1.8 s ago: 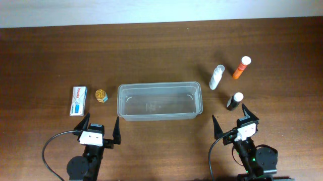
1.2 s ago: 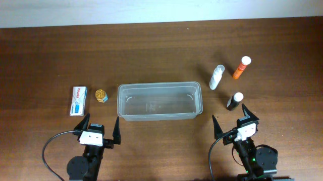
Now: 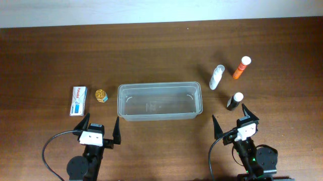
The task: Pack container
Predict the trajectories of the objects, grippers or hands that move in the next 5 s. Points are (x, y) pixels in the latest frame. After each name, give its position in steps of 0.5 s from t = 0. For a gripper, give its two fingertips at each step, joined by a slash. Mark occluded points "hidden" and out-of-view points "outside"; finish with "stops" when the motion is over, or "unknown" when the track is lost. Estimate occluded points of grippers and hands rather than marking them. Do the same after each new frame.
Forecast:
robot's right gripper: (214, 116)/(239, 106) (214, 115)/(239, 106) (225, 97)/(253, 89) (217, 54)/(243, 53) (210, 58)/(234, 61) (205, 68)/(229, 71) (205, 71)/(227, 74) (210, 70)/(227, 72) (210, 76)/(220, 77) (212, 76)/(217, 76) (215, 72)/(221, 72)

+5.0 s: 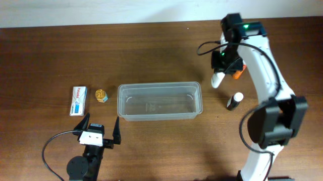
white bottle with clear cap: (219, 76) (218, 71) (203, 81) (190, 91) (190, 92) (190, 93) (190, 93) (190, 94) (190, 96) stops
robot's right gripper: (215, 72)/(221, 72) (213, 67)/(219, 68) (191, 79)/(197, 78) (185, 89)/(191, 88) (185, 94)/(191, 94) (184, 94)/(190, 94) (185, 93)/(190, 93) (186, 94)/(191, 94) (185, 95)/(191, 95) (184, 94)/(192, 94) (184, 94)/(194, 93)

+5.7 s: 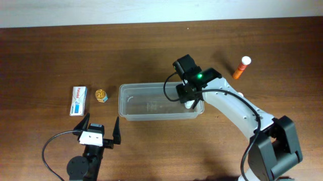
dark bottle with white cap: (235, 102) (235, 102) (235, 102) (235, 102) (235, 102) (235, 98) (235, 95) (235, 91) (208, 71) hidden (178, 90)
robot's right gripper: (183, 95)/(196, 91) (184, 71)/(205, 67) (231, 73)/(254, 78) (227, 87)/(248, 94) (227, 100)/(242, 105) (228, 100)/(237, 102) (231, 101)/(234, 102) (233, 90)/(237, 91) (209, 66)/(213, 66) (175, 82)/(179, 81) (171, 89)/(175, 89)

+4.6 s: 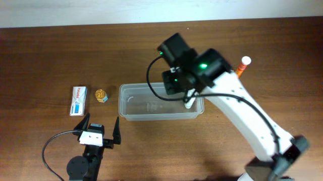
dark bottle with white cap: hidden (178, 90) (178, 96) (180, 98) (180, 98) (180, 98) (179, 98) (179, 98) (175, 99) (171, 101) (171, 101)
robot's right gripper: (173, 83)/(177, 82) (171, 91)/(175, 90) (173, 97)/(178, 97) (176, 99)/(181, 99) (175, 98)/(180, 98) (174, 98)/(182, 98) (175, 96)/(185, 97) (175, 96)/(186, 96) (172, 90)/(185, 89) (173, 88)/(185, 88) (165, 93)/(177, 90)

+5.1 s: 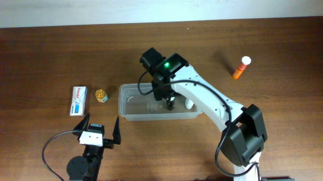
dark bottle with white cap: (171, 101) (171, 101) (171, 101) (172, 101) (177, 99) stops
robot's right gripper: (162, 95)/(174, 92) (161, 99)/(173, 96) (162, 99)/(170, 97) (166, 98)/(171, 97) (174, 95)/(179, 94) (174, 94)/(181, 93) (174, 85)/(184, 84) (209, 57)/(226, 58) (246, 53)/(262, 57) (236, 55)/(251, 58) (238, 59)/(253, 62)

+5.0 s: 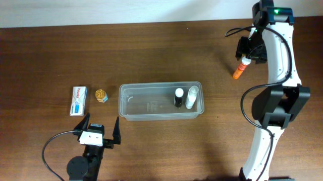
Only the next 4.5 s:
orange tube with white cap: (241, 68) (241, 68) (241, 68) (242, 70) (236, 64) (221, 57) (183, 73) (175, 92) (186, 99) (194, 99)
robot's right gripper: (238, 59)/(253, 62) (238, 59)/(250, 62) (239, 60)/(248, 62) (242, 62)/(245, 63) (241, 58)/(245, 59) (230, 44)/(234, 45) (188, 59)/(194, 57) (176, 87)/(181, 85) (188, 92)/(193, 90) (191, 93)/(197, 92)

